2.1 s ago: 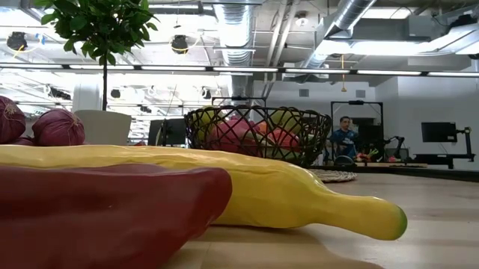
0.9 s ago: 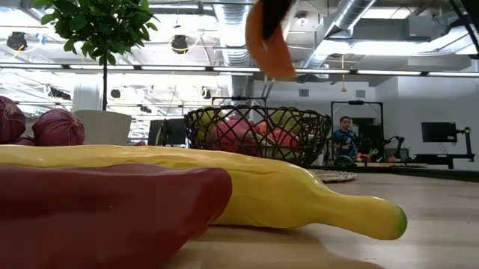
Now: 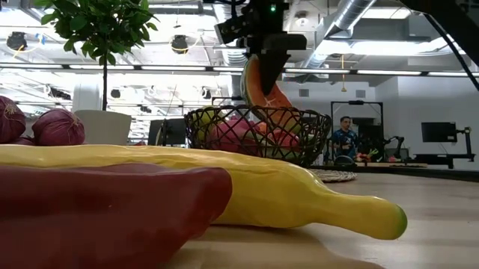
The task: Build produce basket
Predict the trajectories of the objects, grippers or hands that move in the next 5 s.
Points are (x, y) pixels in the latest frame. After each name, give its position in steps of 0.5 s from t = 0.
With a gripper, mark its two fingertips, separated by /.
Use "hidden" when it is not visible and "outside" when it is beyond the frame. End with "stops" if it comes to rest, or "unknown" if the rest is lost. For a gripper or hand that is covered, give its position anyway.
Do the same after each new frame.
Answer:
watermelon slice: (267, 96) (267, 94) (269, 103) (272, 113) (274, 116) (275, 120) (275, 123) stops
robot's left gripper: outside outside outside outside outside outside outside outside outside outside (69, 26)/outside
robot's right gripper: (269, 93)/(265, 91) (270, 93)/(265, 91) (272, 99)/(268, 99) (272, 103)/(266, 101) (270, 104)/(264, 101) (267, 99)/(257, 93) (264, 100)/(255, 95) (257, 100)/(247, 97) (267, 88)/(259, 87) outside/(291, 6) outside

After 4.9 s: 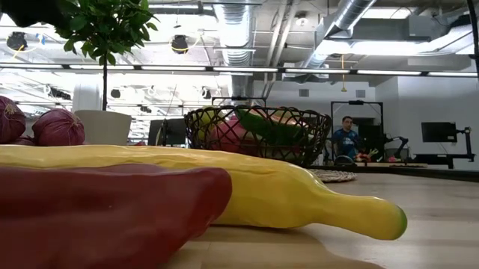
yellow squash: (176, 188) (176, 188) (225, 198) (187, 140) hidden hidden hidden hidden (267, 34) (255, 89) (256, 108)
long red pepper: (82, 218) (82, 218) (120, 217) (131, 223) stops
robot's left gripper: (67, 27)/outside (75, 21)/outside (77, 22)/outside (77, 22)/outside (83, 20)/outside (94, 9)/outside (94, 9)/outside (89, 9)/outside (92, 10)/outside (91, 16)/outside (93, 16)/outside
robot's right gripper: outside outside/(54, 59) (119, 191)/(136, 187) (176, 147)/(176, 147) outside outside outside outside (257, 35)/(256, 34) (249, 110)/(243, 108) (249, 110)/(241, 107)

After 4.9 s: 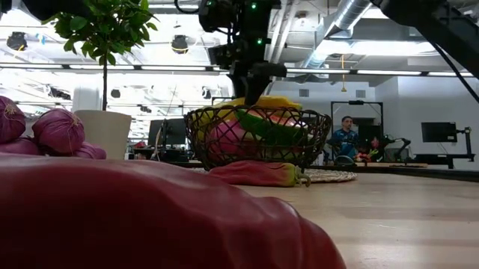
yellow squash: (257, 107) (251, 114) stops
red pepper with green stem: (256, 174) (256, 174) (256, 174) (256, 174) (256, 174) (256, 174) (255, 173) (249, 156) (241, 93) hidden hidden
robot's right gripper: (249, 110)/(242, 107) (251, 110)/(242, 106) (276, 25)/(272, 33) outside (332, 4)/(332, 11) (303, 127)/(310, 130) (263, 173)/(274, 171) (262, 180)/(270, 178) (240, 43)/(245, 58) outside outside

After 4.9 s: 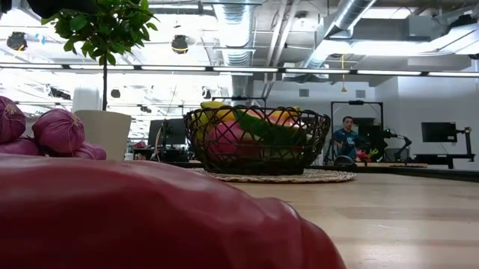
red pepper with green stem: hidden hidden hidden hidden (249, 105) (249, 107) (249, 111) stops
robot's left gripper: (98, 12)/outside (95, 13)/outside (95, 13)/outside (94, 14)/outside (94, 14)/outside (94, 16)/outside (94, 16)/outside (92, 17)/outside (91, 17)/outside (88, 17)/outside (85, 18)/outside
robot's right gripper: outside outside outside (262, 18)/(268, 17) (249, 96)/(254, 96) (240, 112)/(244, 111) (242, 118)/(248, 117) (243, 73)/(249, 77) outside outside outside/(160, 1)

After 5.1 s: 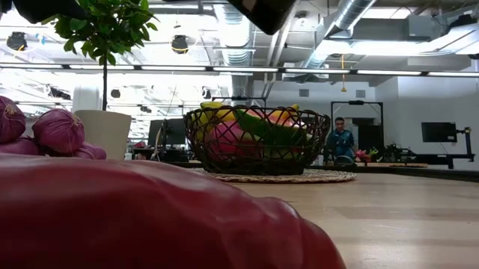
long red pepper: (131, 223) (131, 223) (137, 220) (164, 209) (217, 186) (249, 173) (249, 173) (253, 173) (259, 173) (255, 168) hidden
robot's right gripper: outside outside/(81, 68) (6, 41)/(106, 124) (7, 196)/(110, 196) (205, 168)/(213, 164) (229, 77)/(239, 82) (245, 124)/(262, 120) (223, 153)/(238, 152) (241, 173)/(254, 168) (246, 174)/(254, 171) (201, 23)/(209, 38)

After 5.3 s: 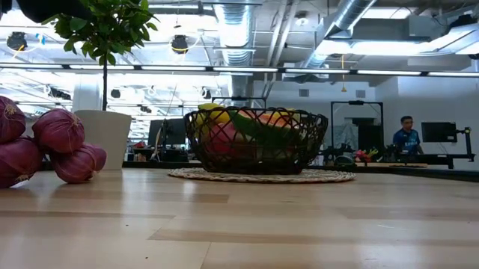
long red pepper: hidden hidden hidden hidden (305, 2) (314, 71) (316, 88) (317, 104) (318, 114) stops
robot's right gripper: outside outside outside outside outside (298, 65)/(311, 69) (307, 106)/(325, 108) (310, 82)/(327, 83) (322, 88)/(343, 90) (320, 101)/(341, 100) (325, 106)/(335, 105)

